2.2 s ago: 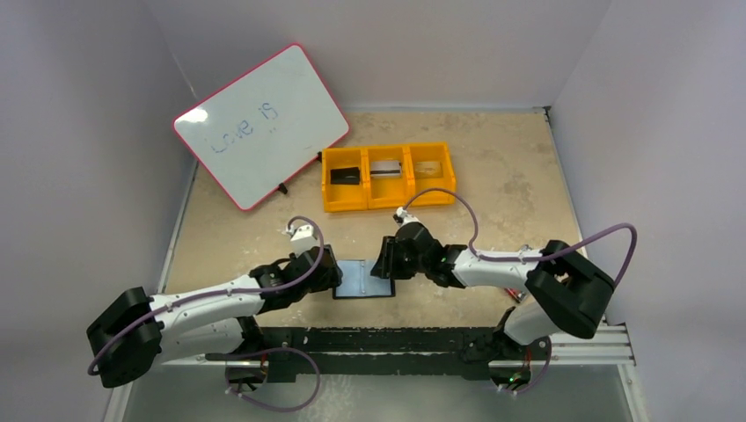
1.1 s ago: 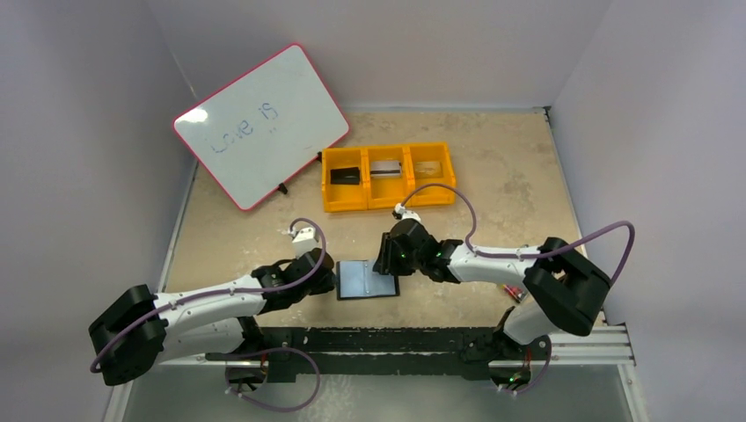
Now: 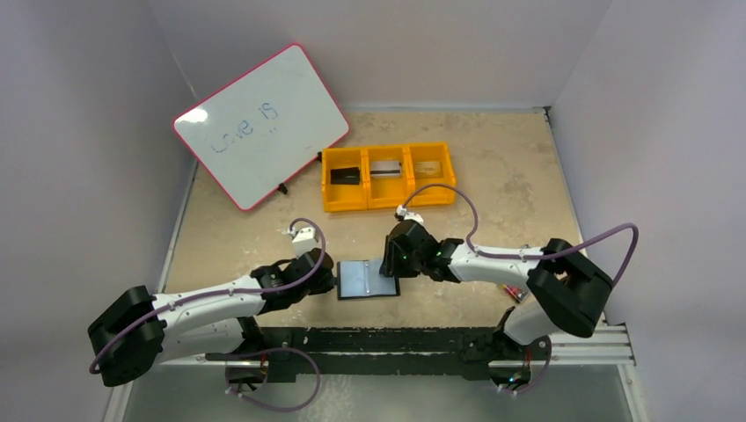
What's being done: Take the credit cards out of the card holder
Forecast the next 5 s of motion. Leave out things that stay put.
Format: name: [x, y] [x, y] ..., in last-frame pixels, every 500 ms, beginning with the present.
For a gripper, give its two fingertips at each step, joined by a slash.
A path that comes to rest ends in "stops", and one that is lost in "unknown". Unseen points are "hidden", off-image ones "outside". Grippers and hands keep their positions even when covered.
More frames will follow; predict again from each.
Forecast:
black credit card: hidden [384, 279] [381, 277] [381, 277] [381, 276] [381, 276] [380, 276] [377, 276] [375, 276] [370, 276] [365, 277]
robot's left gripper: [329, 277]/[333, 277] [329, 277]/[333, 276] [327, 275]/[332, 274] [317, 269]/[323, 267] [342, 255]/[351, 253] [364, 258]/[373, 256] [365, 265]/[374, 263] [365, 273]/[373, 272] [364, 275]/[368, 273] [360, 275]/[361, 274] [354, 277]/[355, 276]
robot's right gripper: [380, 271]/[390, 271] [370, 270]/[377, 269] [347, 271]/[355, 269] [343, 258]/[353, 254] [385, 266]/[392, 266] [382, 272]/[388, 273] [381, 272]/[387, 273] [380, 271]/[384, 271] stops

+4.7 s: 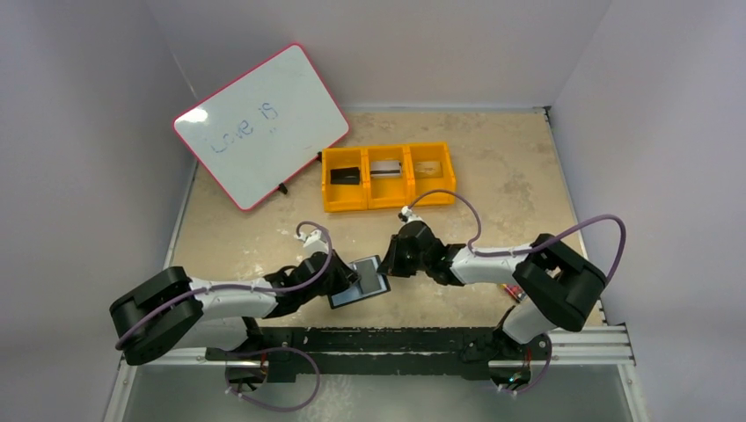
black credit card: [367, 276] [363, 277] [362, 278] stops
robot's left gripper: [358, 276]/[359, 275] [352, 278]/[353, 277] [353, 277]/[354, 277] [351, 277]/[353, 277] [349, 277]/[351, 276] [350, 277]/[351, 277] [345, 279]/[346, 278] [341, 279]/[342, 279] [342, 279]/[343, 278] [342, 278]/[345, 277] [350, 275]/[352, 273]

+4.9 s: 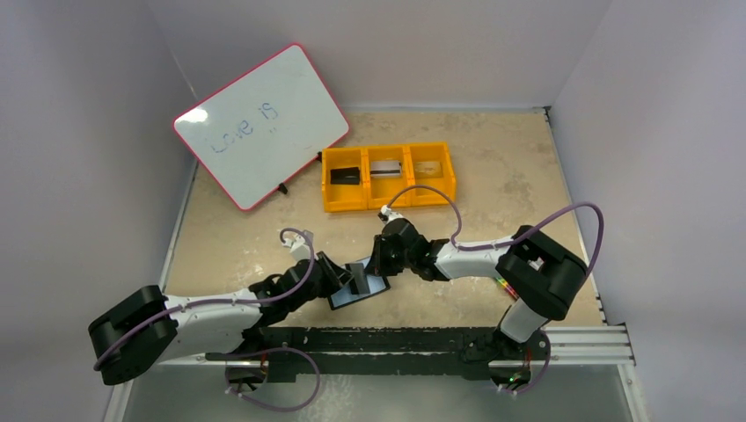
black credit card: [357, 279] [356, 279] [352, 279] [353, 278] [353, 277] [351, 276] [350, 275] [339, 271] [336, 256] [347, 250] [358, 246]
robot's left gripper: [350, 275]/[353, 273] [353, 276]/[355, 275] [347, 275]/[347, 275] [348, 274]/[349, 274] [349, 274]/[350, 273] [346, 271]/[347, 271] [346, 271]/[347, 271] [336, 267]/[337, 267] [332, 252]/[333, 252] [333, 245]/[334, 244] [354, 243]/[354, 243]
robot's right gripper: [366, 270]/[366, 270] [366, 270]/[366, 270] [374, 268]/[374, 268] [376, 264]/[382, 264] [381, 271]/[382, 271] [391, 262]/[393, 261] [363, 271]/[366, 270] [359, 269]/[360, 269] [360, 270]/[365, 269] [373, 253]/[387, 251] [374, 249]/[382, 246]

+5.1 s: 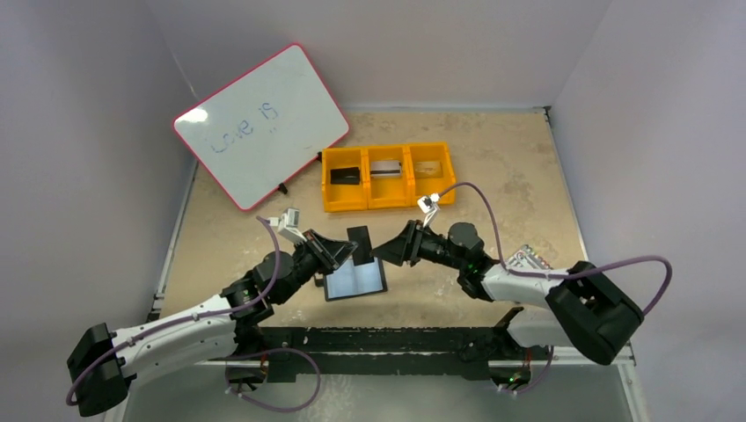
black credit card: [360, 245] [366, 249] [367, 249] [366, 248] [374, 234] [387, 204] [355, 184] hidden hidden hidden hidden
robot's left gripper: [356, 243]/[356, 243] [361, 247]/[362, 247] [362, 246]/[362, 246] [359, 247]/[363, 246] [337, 243]/[351, 240] [302, 248]/[323, 240] [274, 253]/[300, 241] stops
robot's right gripper: [371, 250]/[377, 248] [366, 250]/[367, 249] [369, 246]/[370, 246] [371, 245]/[371, 245] [378, 232]/[378, 232] [395, 201]/[395, 201] [361, 190]/[361, 190] [342, 179]/[342, 179] [345, 180]/[345, 180] [344, 171]/[344, 171] [345, 172]/[345, 172]

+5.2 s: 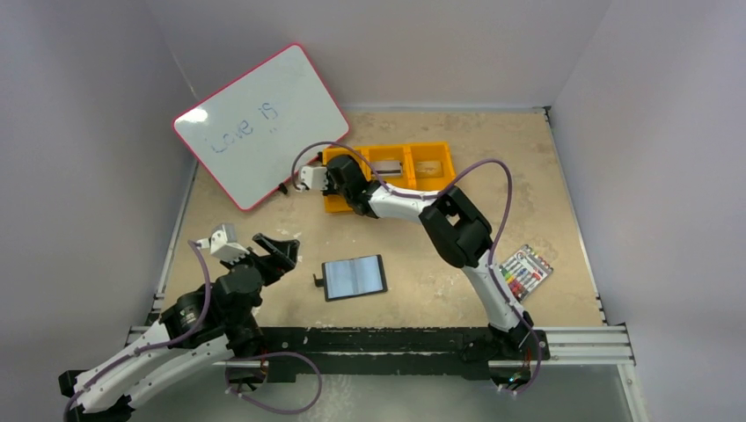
robot's right gripper: [343, 172]/[344, 167] [338, 163]/[340, 157] [344, 160]/[348, 157] [342, 168]/[342, 167] [336, 172]/[338, 170] [341, 186]/[344, 182] [344, 183]/[350, 175] [345, 187]/[351, 178] [353, 183]/[355, 179] [356, 181]/[358, 177] [353, 163]/[360, 157]

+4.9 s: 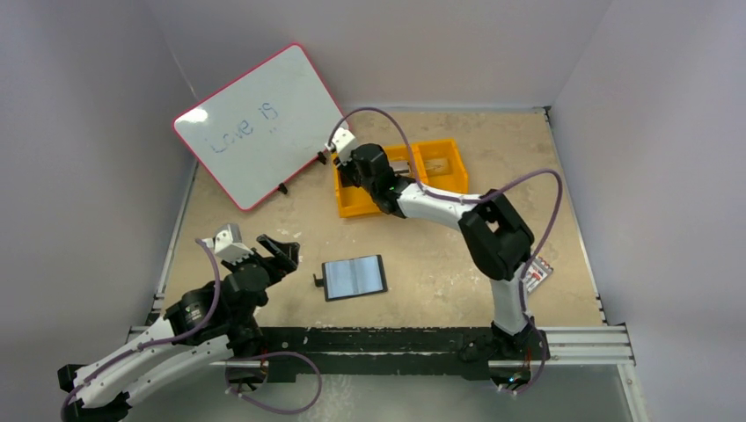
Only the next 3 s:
black card holder with clear sleeves: [354, 277] [355, 277] [363, 274] [371, 272] [378, 272] stops
robot's left gripper: [273, 256]/[296, 244] [283, 260]/[309, 249] [307, 275]/[332, 268] [331, 276]/[345, 272] [326, 246]/[350, 241] [268, 210]/[301, 200] [223, 198]/[258, 179]
robot's right gripper: [349, 165]/[356, 159] [365, 196]/[374, 193] [369, 271]/[372, 271] [385, 261]/[387, 261] [398, 230]/[415, 230] [440, 170]/[479, 170] [467, 164]/[503, 169]

